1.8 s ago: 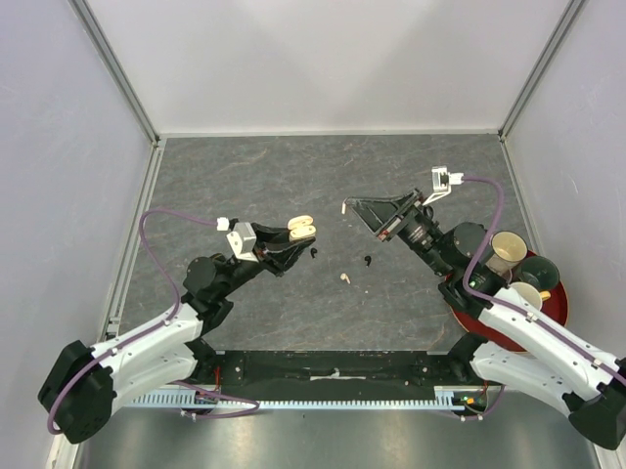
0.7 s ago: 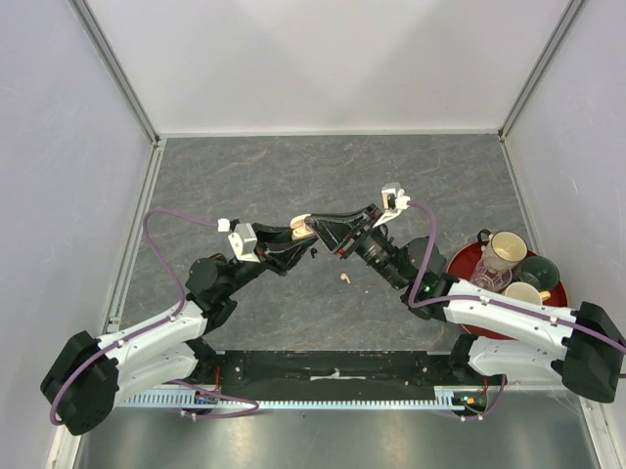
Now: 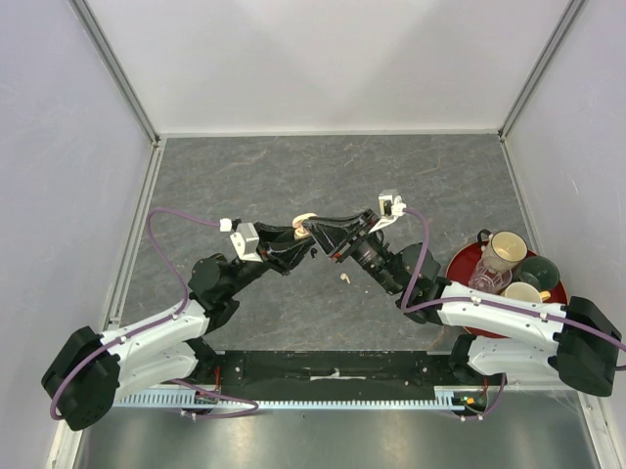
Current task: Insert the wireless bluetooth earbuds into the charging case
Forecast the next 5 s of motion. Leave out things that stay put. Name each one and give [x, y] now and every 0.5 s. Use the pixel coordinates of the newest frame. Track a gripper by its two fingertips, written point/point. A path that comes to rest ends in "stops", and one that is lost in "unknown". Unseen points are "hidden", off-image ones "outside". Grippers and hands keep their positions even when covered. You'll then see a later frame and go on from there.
cream charging case: [305, 226] [307, 226] [306, 224] [305, 223] [303, 222] [303, 221] [299, 222] [292, 222] [275, 228] [261, 236] [257, 238]
cream earbud: [303, 228] [303, 229] [303, 229] hidden hidden hidden hidden [286, 230] [271, 237] [257, 245] [253, 247]
robot's left gripper: [315, 227]/[319, 234] [317, 227]/[321, 234] [315, 224]/[320, 231] [314, 223]/[319, 230] [311, 222]/[316, 229] [311, 222]/[316, 229] [312, 223]/[317, 230] [304, 220]/[309, 228] [286, 226]/[292, 234] [273, 233]/[279, 242] [268, 235]/[274, 244]
robot's right gripper: [305, 221]/[308, 219] [304, 222]/[307, 221] [306, 225]/[308, 223] [303, 223]/[305, 222] [298, 222]/[301, 220] [297, 223]/[303, 221] [296, 226]/[307, 220] [311, 222]/[329, 210] [340, 196]/[374, 189] [336, 224]/[367, 216] [333, 252]/[357, 242]

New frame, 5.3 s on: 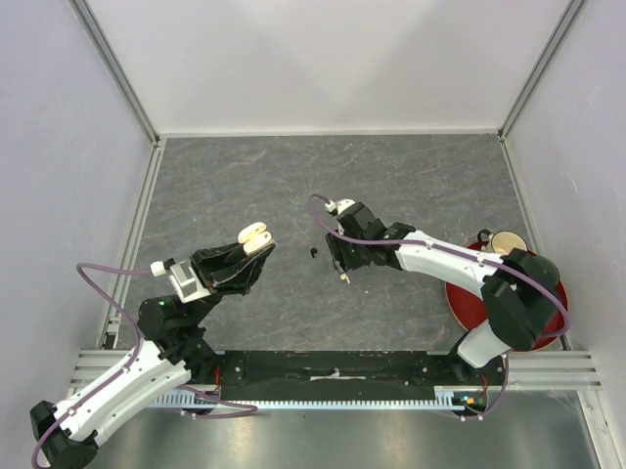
cream earbud: [345, 278] hidden hidden hidden hidden hidden [347, 274] hidden hidden hidden [360, 204]
robot's right gripper: [336, 266]/[352, 258] [339, 282]/[351, 273] [340, 281]/[351, 272] [340, 278]/[347, 273] [341, 276]/[345, 273] [342, 266]/[353, 264] [341, 268]/[352, 263] [341, 272]/[350, 267] [345, 270]/[349, 268] [349, 243]/[353, 242] [361, 206]/[365, 204]

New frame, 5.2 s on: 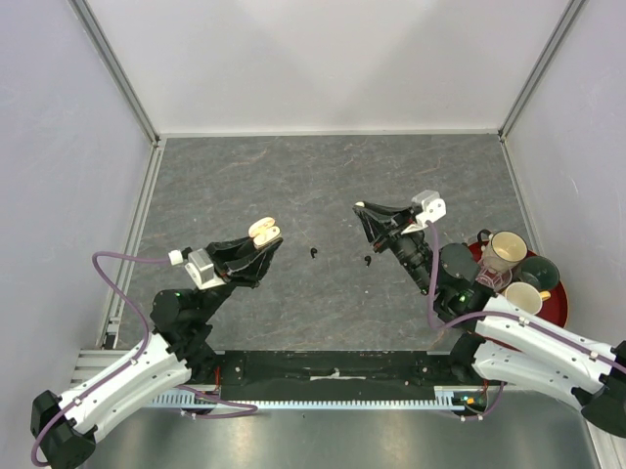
cream charging case: [264, 233] [270, 233] [276, 233] [279, 234] [278, 234] [278, 234] [279, 236] stops
cream earbud: [260, 240] [266, 240] [272, 240] [274, 242] stops
cream earbud: [360, 204] [330, 214] [300, 224] [288, 229] [287, 227] [287, 226] [288, 228] [290, 231] stops
robot's left gripper: [275, 229]/[281, 237] [281, 230]/[287, 237] [286, 232]/[292, 239] [288, 234]/[294, 241] stops
robot's right gripper: [356, 205]/[361, 202] [328, 214]/[332, 210] [297, 225]/[299, 220] [286, 230]/[289, 226] [287, 226]/[290, 221] [285, 226]/[288, 222] [285, 229]/[289, 225] [287, 232]/[290, 228] stops

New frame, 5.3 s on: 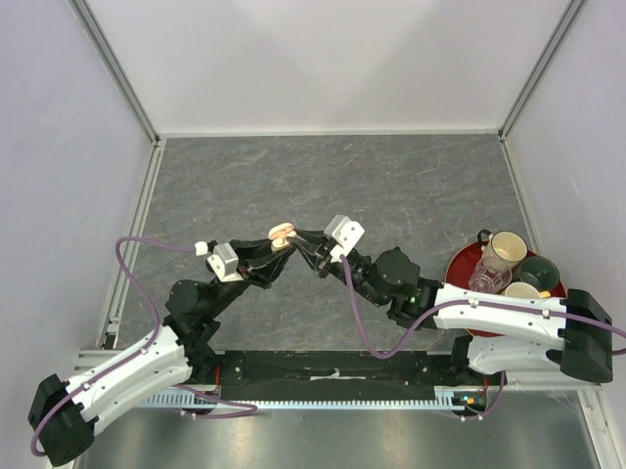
cream charging case: [283, 236] [280, 235] [277, 234] [273, 234] [271, 234] [273, 234] [281, 239] [291, 243] [300, 242] [309, 242] [321, 228]
cream earbud: [291, 234] [287, 233] [284, 233] [281, 233] [280, 234] [281, 235] [289, 241] [297, 246] hidden hidden hidden
robot's left gripper: [290, 234]/[296, 242] [288, 233]/[294, 240] [286, 232]/[292, 239] [283, 231]/[289, 238] [281, 231]/[287, 238] [283, 232]/[289, 240] [286, 237]/[291, 246] [303, 244]/[307, 253] [318, 245]/[321, 254] [319, 242]/[323, 250] [325, 218]/[330, 223]
robot's right gripper: [289, 237]/[292, 232] [285, 234]/[289, 230] [279, 243]/[290, 230] [286, 250]/[303, 230] [312, 232]/[342, 214] [334, 188]/[367, 183] [343, 183]/[372, 182] [326, 191]/[353, 187] [305, 218]/[328, 209] [312, 230]/[335, 219] [354, 209]/[385, 212]

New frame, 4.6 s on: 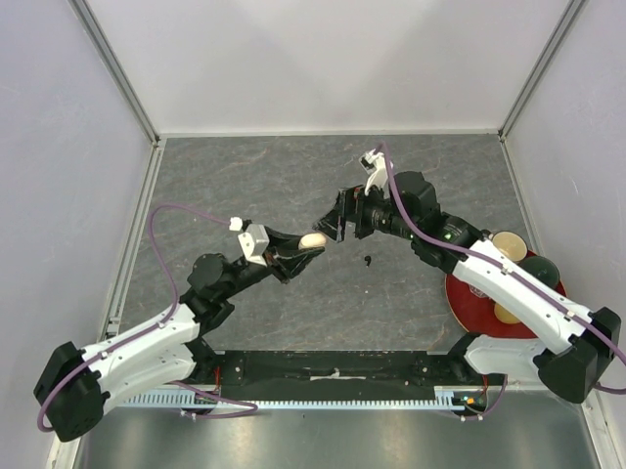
cream charging case: [312, 241] [325, 223] [339, 207] [341, 212] [338, 219] stops
robot's left gripper: [319, 238]/[323, 246] [323, 217]/[328, 221] [342, 208]/[346, 207] [346, 216]/[350, 214] [341, 224]/[346, 220] [340, 225]/[348, 218] [328, 224]/[339, 217] [299, 202]/[314, 200] [238, 216]/[253, 228] [215, 258]/[228, 269] [206, 258]/[220, 270]
robot's right gripper: [315, 225]/[340, 215] [366, 204]/[398, 212] [380, 205]/[412, 215] [384, 207]/[417, 216] [376, 213]/[410, 220] [377, 213]/[410, 220] [375, 214]/[408, 221] [373, 216]/[406, 222] [367, 222]/[400, 224] [362, 223]/[395, 222] [360, 223]/[394, 222]

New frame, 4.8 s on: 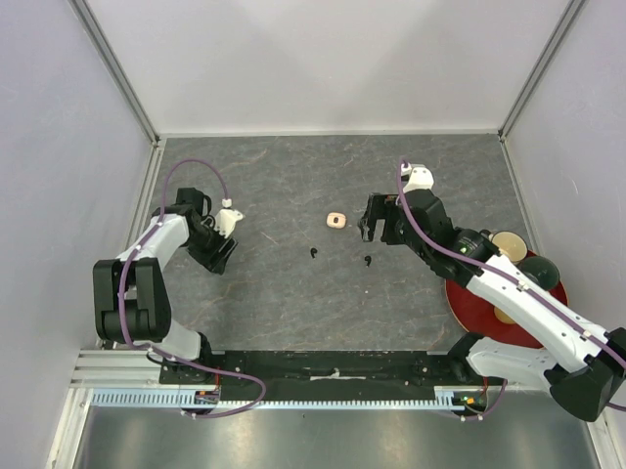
black charging case: [216, 262] [216, 262] [218, 262] [242, 255] [294, 236] [320, 238] [331, 237] [338, 238] [339, 233] [339, 217] [340, 207]
robot's left gripper: [209, 261]/[222, 272] [208, 259]/[222, 270] [214, 260]/[225, 269] [229, 255]/[238, 263] [294, 229]/[301, 243] [320, 228]/[326, 244] [327, 230]/[333, 247] [333, 231]/[339, 249] [334, 230]/[340, 248] [312, 222]/[329, 251] [286, 205]/[311, 228]
robot's right gripper: [361, 222]/[395, 221] [359, 224]/[392, 223] [358, 223]/[391, 222] [360, 222]/[393, 221] [356, 222]/[386, 226] [338, 228]/[360, 230] [331, 235]/[347, 236] [329, 238]/[341, 238] [331, 236]/[337, 236] [344, 213]/[349, 213] [339, 211]/[341, 209]

